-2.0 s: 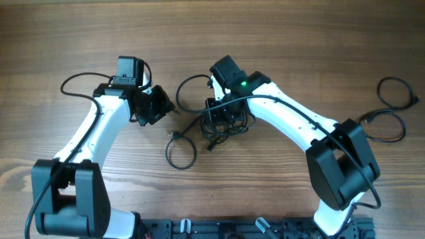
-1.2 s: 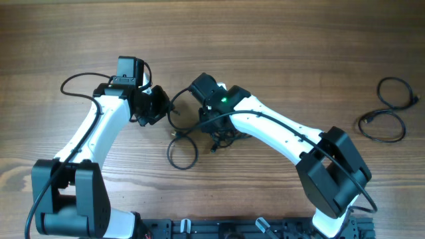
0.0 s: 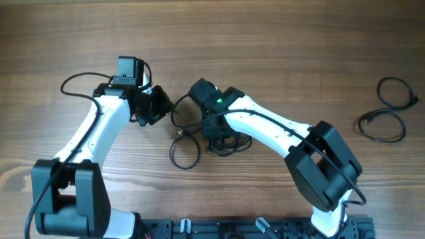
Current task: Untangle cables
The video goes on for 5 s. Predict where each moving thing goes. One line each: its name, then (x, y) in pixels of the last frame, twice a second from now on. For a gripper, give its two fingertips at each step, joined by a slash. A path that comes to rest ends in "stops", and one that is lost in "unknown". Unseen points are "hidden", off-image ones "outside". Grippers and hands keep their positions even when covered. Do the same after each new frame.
black cable with end loop: (201, 143) (201, 143) (200, 134) (195, 129) (194, 128) (197, 129) (200, 132) (202, 137) (204, 141) stops
coiled black cable: (228, 139) (229, 139) (226, 121) (215, 113) (215, 113) (216, 116) (217, 118) (222, 123) (226, 128) stops
robot's left gripper: (166, 113)/(174, 107) (166, 113)/(174, 107) (176, 112)/(185, 106) (199, 100)/(201, 96) (205, 101)/(209, 97) (216, 106)/(218, 104) (205, 108)/(205, 108) (190, 109)/(194, 107) (188, 114)/(194, 111) (185, 116)/(193, 113) (182, 107)/(183, 107)
robot's right gripper: (216, 133)/(218, 133) (212, 136)/(215, 136) (215, 120)/(215, 120) (199, 94)/(199, 94) (204, 93)/(204, 93) (206, 93)/(206, 93) (204, 97)/(204, 97) (232, 135)/(232, 135) (208, 134)/(237, 125) (192, 107)/(220, 97) (192, 107)/(220, 97)

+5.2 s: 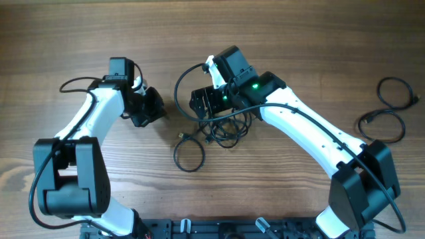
black cable with end loop: (204, 141) (204, 141) (204, 141) (201, 135) (196, 134) (195, 133) (194, 132) (185, 130) (187, 121) (186, 119) (185, 114)
coiled black cable: (226, 127) (226, 127) (226, 129) (223, 118) (219, 115) (218, 113) (218, 113) (212, 116) (212, 116) (212, 114) (210, 112)
robot's left gripper: (166, 113)/(166, 113) (164, 114)/(164, 114) (164, 116)/(165, 115) (179, 104)/(179, 104) (203, 116)/(207, 112) (208, 114)/(212, 111) (210, 110)/(211, 109) (199, 115)/(199, 115) (201, 121)/(201, 121) (203, 117)/(203, 118) (204, 117)/(204, 117)
robot's right gripper: (190, 105)/(218, 96) (207, 130)/(214, 129) (214, 130)/(216, 130) (211, 110)/(211, 111) (204, 103)/(204, 103) (204, 102)/(205, 102) (206, 101)/(206, 101) (218, 111)/(218, 111) (203, 109)/(208, 111) (205, 112)/(205, 112) (217, 118)/(217, 118)

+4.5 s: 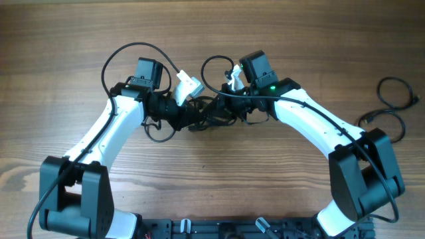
black cable with end loop: (186, 119) (185, 114) (183, 112) (184, 111) (184, 111) (191, 106) (217, 88) (218, 83) (216, 80) (215, 86) (214, 93)
coiled black cable: (212, 114) (210, 112) (210, 110) (211, 110) (211, 110) (212, 110) (214, 108) (214, 107) (220, 105) (219, 106) (216, 108)
robot's left gripper: (203, 117)/(203, 118) (204, 117)/(204, 117) (197, 107)/(197, 107) (199, 105)/(199, 105) (203, 104)/(203, 104) (201, 107)/(201, 107) (197, 105)/(197, 105) (181, 120)/(181, 120) (161, 130)/(176, 126) (181, 102)/(197, 93) (190, 95)/(201, 83)
robot's right gripper: (205, 112)/(205, 112) (217, 118)/(217, 118) (218, 106)/(222, 107) (205, 105)/(209, 108) (202, 102)/(205, 105) (210, 103)/(210, 103) (225, 100)/(225, 100) (225, 92)/(225, 92) (229, 79)/(229, 79) (220, 76)/(220, 76) (215, 80)/(215, 80)

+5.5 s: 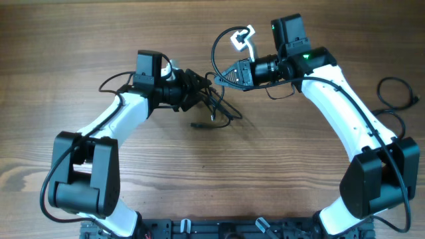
black cable with end loop: (214, 94) (213, 98) (212, 101) (275, 45) (307, 90) (303, 99) (303, 99) (310, 98) (324, 94) stops
coiled black cable: (216, 108) (216, 111) (179, 110) (172, 110) (187, 112) (200, 113) (200, 112) (199, 111) (197, 110) (191, 114) (191, 114)
robot's left gripper: (203, 96)/(211, 83) (214, 95)/(214, 95) (169, 109)/(169, 108) (158, 109)/(158, 109) (173, 108)/(174, 108) (185, 109)/(186, 108) (184, 109)/(186, 109) (184, 109)/(185, 108) (178, 107)/(197, 93) (142, 101)/(162, 83) (116, 121)/(135, 98)
robot's right gripper: (215, 80)/(215, 80) (213, 83)/(213, 83) (235, 64)/(235, 64) (312, 36)/(313, 35) (328, 82)/(343, 83) (283, 78)/(305, 80) (291, 99)/(291, 99) (312, 96)/(312, 96) (310, 73)/(317, 76) (205, 101)/(221, 96) (159, 140)/(173, 127)

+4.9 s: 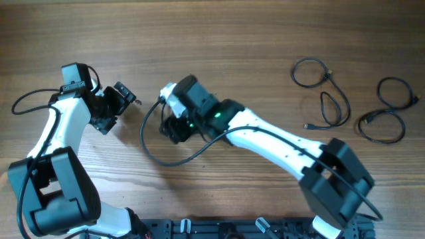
black cable with end loop: (324, 94) (324, 94) (324, 94) (324, 94) (324, 94) (334, 96) (362, 99) (377, 100) stops
coiled black cable: (191, 114) (191, 114) (191, 114) (199, 111) (230, 95) (299, 93) (367, 106) (388, 112) stops
black figure-eight cable: (388, 110) (388, 110) (388, 110) (388, 110) (388, 110) (388, 110) hidden (411, 123) stops
robot's right gripper: (160, 132)/(174, 118) (166, 140)/(169, 137) (164, 135)/(179, 120) (172, 134)/(184, 122) (203, 96)/(203, 96) (299, 79)/(299, 79) (374, 106)/(377, 108) (371, 69)/(397, 87) (367, 67)/(392, 86) (367, 67)/(392, 86) (386, 50)/(415, 70)

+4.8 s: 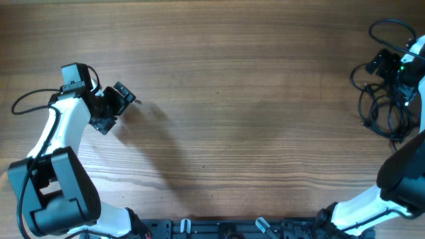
robot's left gripper: (116, 121)/(135, 98) (116, 121)/(135, 98) (116, 121)/(135, 98) (116, 121)/(135, 98) (116, 121)/(134, 98) (116, 121)/(135, 98) (116, 121)/(134, 98) (116, 121)/(134, 98) (107, 91)/(133, 72) (105, 113)/(135, 100) (122, 156)/(150, 149)
robot's right gripper: (368, 65)/(394, 84) (352, 31)/(391, 41) (340, 48)/(380, 57) (300, 71)/(338, 65) (304, 119)/(343, 110) (295, 126)/(331, 119) stops

